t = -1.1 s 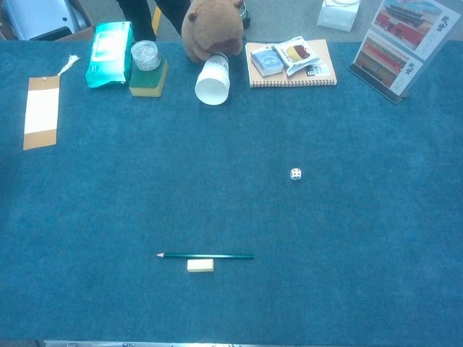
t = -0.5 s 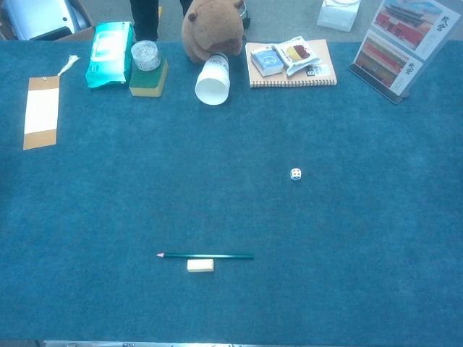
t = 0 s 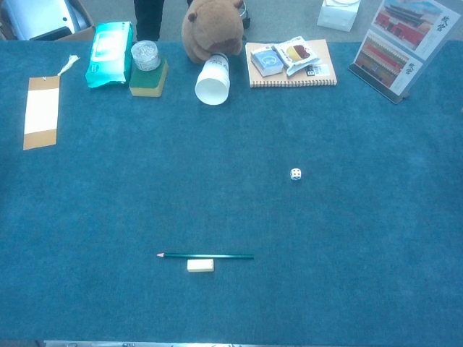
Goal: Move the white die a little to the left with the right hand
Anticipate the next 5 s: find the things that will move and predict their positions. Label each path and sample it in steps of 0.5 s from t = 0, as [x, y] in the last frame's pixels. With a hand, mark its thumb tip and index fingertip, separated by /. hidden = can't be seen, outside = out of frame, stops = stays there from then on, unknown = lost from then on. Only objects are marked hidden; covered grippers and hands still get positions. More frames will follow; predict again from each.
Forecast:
white die: [296, 174] [296, 174] [296, 174] [296, 174] [296, 174] [296, 174] [296, 174] [292, 175] [287, 176] [282, 179] [281, 179]
right robot hand: outside [444, 152]/[432, 111] [380, 146]/[361, 120] [347, 138]/[329, 137] [334, 143]/[319, 152] [323, 156]/[312, 166] [320, 161]/[310, 172] [312, 164]/[302, 175] [302, 160]/[290, 172] [300, 163]/[286, 176] [304, 171]/[292, 184]

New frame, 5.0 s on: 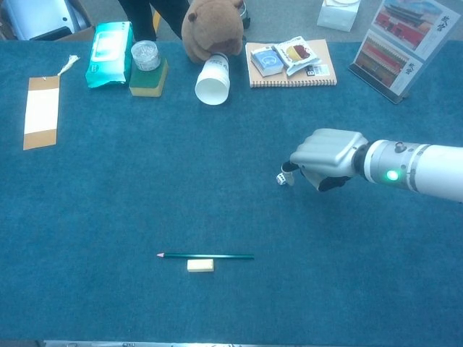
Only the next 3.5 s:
white die: [281, 179] [280, 177] [275, 171] [271, 168] stops
right robot hand: [304, 171]/[292, 184] [298, 170]/[286, 182] [292, 160]/[280, 173] [292, 155]/[278, 168] [300, 159]/[285, 171] [319, 145]/[303, 154] [409, 116]/[374, 114] outside
left robot hand: outside outside outside outside outside outside [0, 163]/[4, 111] [31, 148]/[40, 95]

